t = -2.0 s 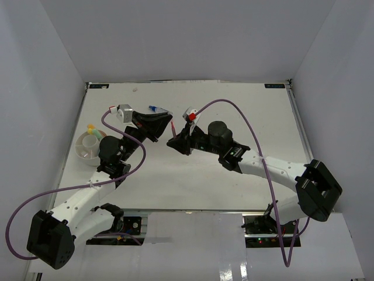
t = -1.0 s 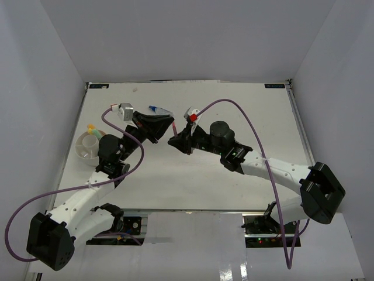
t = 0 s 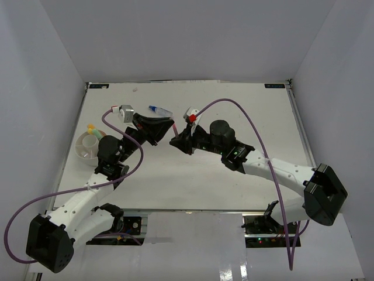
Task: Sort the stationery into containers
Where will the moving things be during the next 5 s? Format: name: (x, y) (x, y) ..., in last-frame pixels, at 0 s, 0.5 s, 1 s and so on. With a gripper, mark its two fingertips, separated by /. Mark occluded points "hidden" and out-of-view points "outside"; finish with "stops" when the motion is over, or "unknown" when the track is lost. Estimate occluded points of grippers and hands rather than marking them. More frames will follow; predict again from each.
red pen: (176, 133) (176, 132) (178, 129) (179, 127) (179, 126) (180, 124) (182, 120) stops
clear pen cap: (172, 119) (172, 119) (172, 115) (172, 112) (173, 111) (173, 109) (174, 106) (176, 101) (180, 105) stops
robot's left gripper: (173, 120)/(174, 121) (173, 120)/(174, 121) (173, 117)/(174, 118) (174, 115)/(175, 116) (175, 115)/(176, 115) (176, 113)/(177, 114) (177, 111)/(178, 111) (178, 105)/(179, 105) (182, 109)/(183, 110) (184, 115)/(190, 117) (177, 116)/(189, 120)
robot's right gripper: (170, 141)/(171, 139) (170, 140)/(171, 138) (172, 136)/(173, 134) (173, 135)/(174, 133) (173, 133)/(175, 132) (174, 131)/(175, 129) (175, 129)/(177, 127) (174, 125)/(175, 123) (176, 129)/(177, 127) (175, 125)/(176, 124) (174, 126)/(175, 124)

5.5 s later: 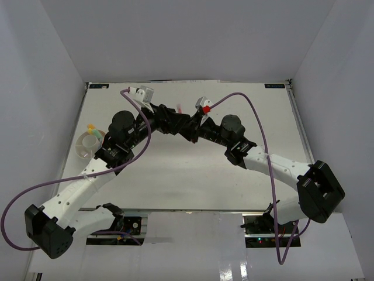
red pen: (181, 117) (181, 117) (181, 117) (180, 118) (178, 117) (177, 114) (175, 110) (175, 108) (176, 107) (178, 103) (180, 100)
robot's left gripper: (176, 110)/(189, 115) (180, 104)/(191, 108) (182, 104)/(188, 107) (185, 108)/(187, 108) (182, 108)/(183, 109) (180, 104)/(181, 104) (178, 100)/(180, 100) (178, 100)/(179, 100) (179, 99)/(180, 99) (181, 91)/(182, 91) (187, 94)/(189, 94)
robot's right gripper: (173, 127)/(174, 125) (173, 127)/(174, 126) (173, 128)/(174, 126) (173, 129)/(174, 127) (173, 128)/(174, 126) (172, 124)/(173, 122) (170, 120)/(171, 118) (170, 120)/(171, 118) (171, 118)/(172, 117) (171, 108)/(172, 106) (171, 106)/(172, 104)

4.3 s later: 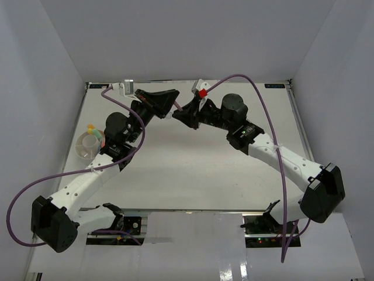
red pen: (176, 104) (179, 101) hidden (188, 120) (184, 122) hidden hidden hidden hidden hidden hidden
robot's left gripper: (180, 95)/(182, 95) (183, 92)/(184, 92) (188, 94)/(189, 94) (193, 104)/(195, 105) (188, 110)/(190, 111) (155, 104)/(157, 104) (100, 122)/(102, 122) (90, 130)/(92, 129) (84, 136)/(86, 135) (87, 141)/(91, 139) (77, 136)/(94, 124)
robot's right gripper: (171, 113)/(172, 111) (170, 107)/(171, 105) (172, 107)/(173, 105) (175, 120)/(181, 110) (180, 140)/(191, 124) (195, 152)/(207, 139) (199, 158)/(212, 145) (200, 160)/(212, 147) (199, 160)/(211, 146) (200, 160)/(212, 147) (197, 157)/(209, 144)

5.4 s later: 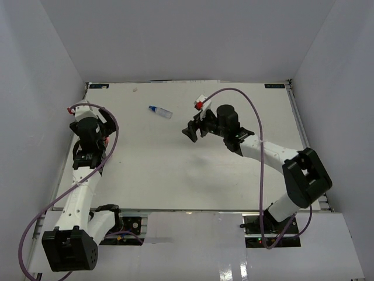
clear bottle with blue cap: (161, 112) (161, 112) (161, 112) (162, 113) (163, 114) (174, 131) (178, 139) (178, 136) (177, 137) (171, 135) (139, 118)
robot's left gripper: (91, 127)/(110, 118) (110, 126)/(128, 121) (114, 127)/(132, 123) (115, 128)/(133, 123) (116, 128)/(133, 123) (133, 135)/(147, 128) (153, 142)/(165, 135) (164, 133)/(172, 128) (172, 130)/(174, 128) (166, 127)/(169, 126) (114, 109)/(119, 107)
robot's right gripper: (182, 131)/(193, 118) (170, 125)/(179, 113) (167, 126)/(176, 115) (165, 120)/(173, 111) (169, 120)/(173, 116) (187, 146)/(190, 142) (185, 148)/(189, 143) (184, 147)/(187, 142) (184, 148)/(187, 143) (184, 153)/(193, 138) (195, 151)/(207, 138)

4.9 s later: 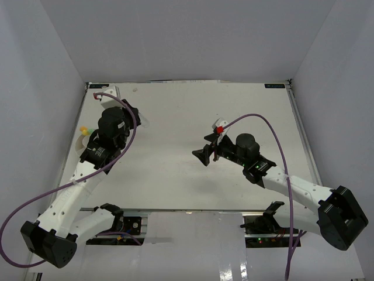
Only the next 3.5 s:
clear bottle with blue cap: (139, 118) hidden hidden hidden hidden hidden (92, 141) (92, 141)
robot's left gripper: (131, 110)/(136, 109) (74, 117)/(79, 114) (76, 129)/(81, 126) (83, 136)/(87, 133) (79, 139)/(91, 130) (74, 116)/(96, 106) (80, 151)/(102, 148) (83, 168)/(103, 163)
robot's right gripper: (192, 151)/(204, 137) (196, 152)/(209, 140) (197, 152)/(209, 139) (197, 153)/(210, 140) (203, 149)/(217, 136) (234, 131)/(255, 123) (262, 139)/(286, 134) (263, 145)/(286, 140)

